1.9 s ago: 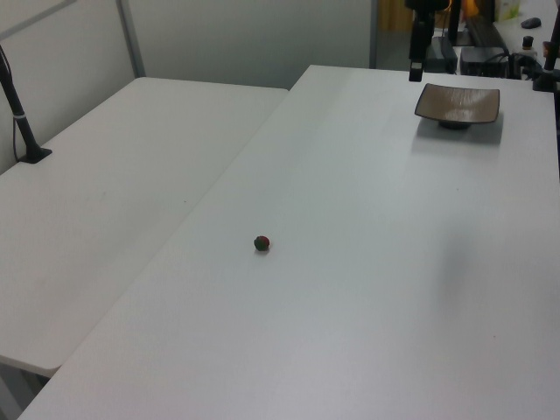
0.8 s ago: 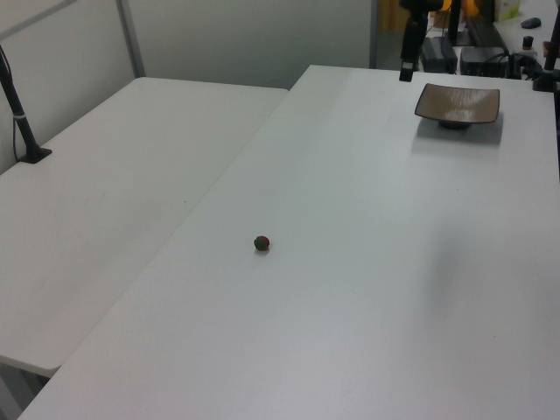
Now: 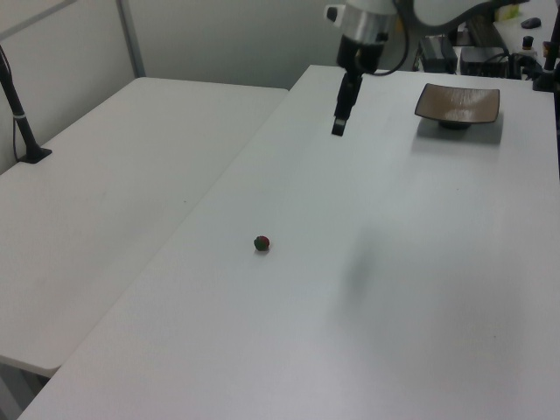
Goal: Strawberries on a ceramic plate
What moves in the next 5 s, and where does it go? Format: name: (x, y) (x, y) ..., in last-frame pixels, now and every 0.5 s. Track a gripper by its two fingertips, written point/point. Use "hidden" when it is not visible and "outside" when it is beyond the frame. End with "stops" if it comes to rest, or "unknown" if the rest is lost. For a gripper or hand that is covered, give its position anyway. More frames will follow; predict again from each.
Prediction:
small strawberry: (262, 243) (262, 243) (262, 243) (262, 243) (262, 243) (262, 243) (262, 243) (262, 243) (259, 236) (264, 200) (310, 128)
gripper: (342, 118)/(336, 136) (306, 146)/(298, 165) (287, 182)/(278, 203) (281, 208)/(272, 231) (269, 211)/(260, 234) (265, 220)/(257, 244) (264, 231)/(259, 250) (265, 239)/(261, 252) (263, 236)/(260, 246) (262, 205)/(259, 215) (310, 129)/(306, 136)

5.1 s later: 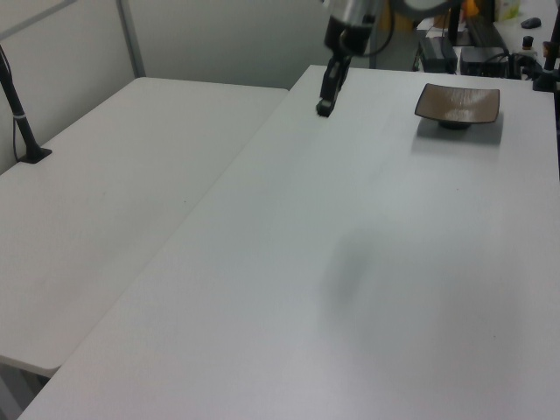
small strawberry: (324, 108) (371, 76) (408, 57) (428, 52) (440, 62) (446, 81) (448, 103) (457, 109) stops
gripper: (325, 113)/(321, 119) (372, 75)/(370, 81) (409, 55)/(411, 60) (431, 50)/(434, 55) (438, 62)/(440, 68) (447, 80)/(450, 86) (448, 99)/(451, 105) (446, 92)/(453, 108) (445, 55)/(450, 74) (439, 39)/(438, 56) (430, 48)/(423, 63)

